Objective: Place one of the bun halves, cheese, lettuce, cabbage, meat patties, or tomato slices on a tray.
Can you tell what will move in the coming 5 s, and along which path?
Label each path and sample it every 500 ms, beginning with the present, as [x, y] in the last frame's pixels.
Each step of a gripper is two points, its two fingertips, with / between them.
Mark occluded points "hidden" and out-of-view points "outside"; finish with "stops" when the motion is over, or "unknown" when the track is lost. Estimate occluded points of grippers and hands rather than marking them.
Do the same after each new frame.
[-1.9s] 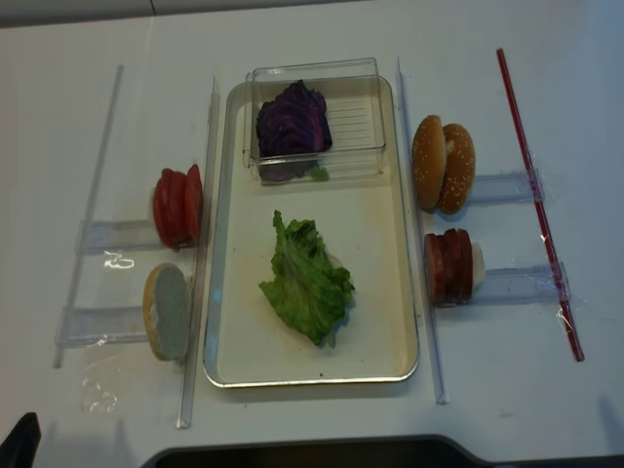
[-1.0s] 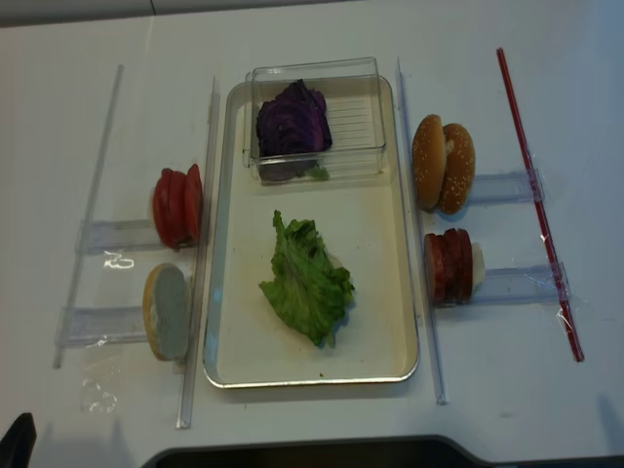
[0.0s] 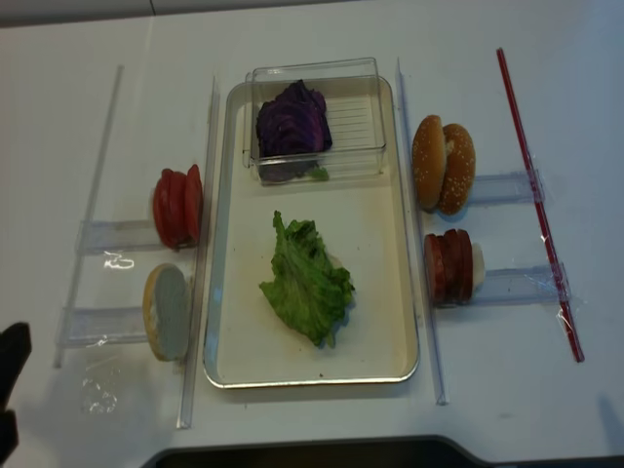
black robot gripper: [24, 325]/[0, 317] [63, 260]/[4, 258] [115, 226]/[52, 224] [172, 200]/[111, 197] [228, 174]/[171, 171] [235, 186]/[181, 184] [237, 200]/[182, 196] [233, 207]/[182, 202] [228, 214]/[182, 208] [217, 215]/[183, 209] [205, 215]/[184, 210]

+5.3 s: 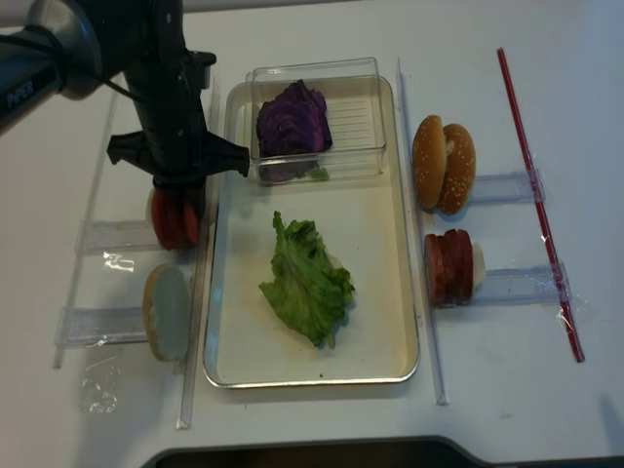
red tomato slice: [190, 206] [189, 203] [184, 190] [177, 173] [170, 157] [165, 169] [194, 226] [246, 236] [291, 236] [299, 233] [293, 224]
black robot gripper: [199, 214]/[185, 211] [198, 212]/[184, 208] [192, 197]/[179, 193] [185, 179]/[172, 175] [177, 160]/[165, 157] [172, 175]/[160, 173] [202, 231]/[190, 231] [254, 241]/[243, 243] [301, 237]/[291, 241] [308, 233]/[300, 238] [300, 224]/[293, 231]

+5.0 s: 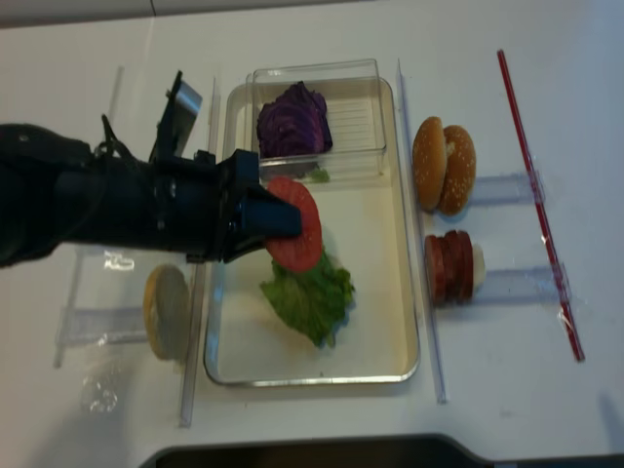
red tomato slice: [293, 224] [313, 233] [310, 241] [308, 251] [309, 260] [310, 271] [310, 272] [311, 273] [310, 275] [306, 276] [305, 277]
black robot gripper: [300, 224]/[293, 231] [320, 231]/[313, 239] [318, 240]/[311, 247] [317, 250]/[309, 257] [318, 259]/[310, 266] [317, 271]/[310, 277] [321, 264]/[308, 279] [326, 257]/[306, 281] [328, 253]/[301, 282] [314, 252]/[283, 272] [299, 229]/[265, 243]

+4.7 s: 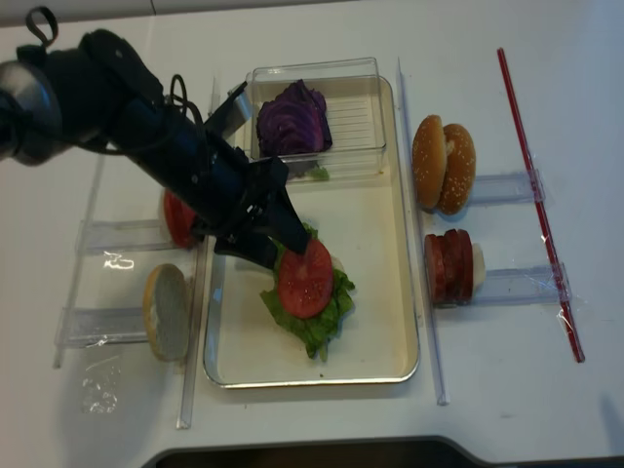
black robot gripper: [307, 248]/[274, 266] [292, 215]/[258, 225] [248, 189]/[209, 187] [187, 168]/[140, 157] [166, 148]/[114, 139] [125, 103]/[67, 96] [15, 78]/[0, 73] outside outside outside outside

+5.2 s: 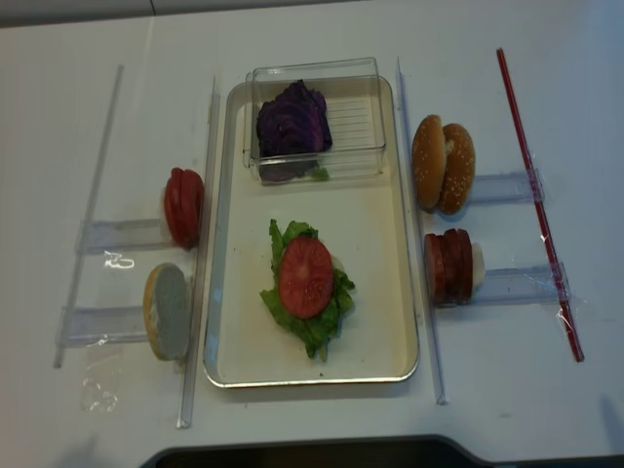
black robot gripper: outside [54, 465]/[0, 439] [61, 446]/[1, 415] [61, 442]/[0, 412] [48, 429]/[0, 407] [40, 423]/[0, 406] [40, 423]/[0, 406] [46, 423]/[0, 405] [52, 423]/[0, 404] [58, 422]/[0, 404] [59, 422]/[0, 404]

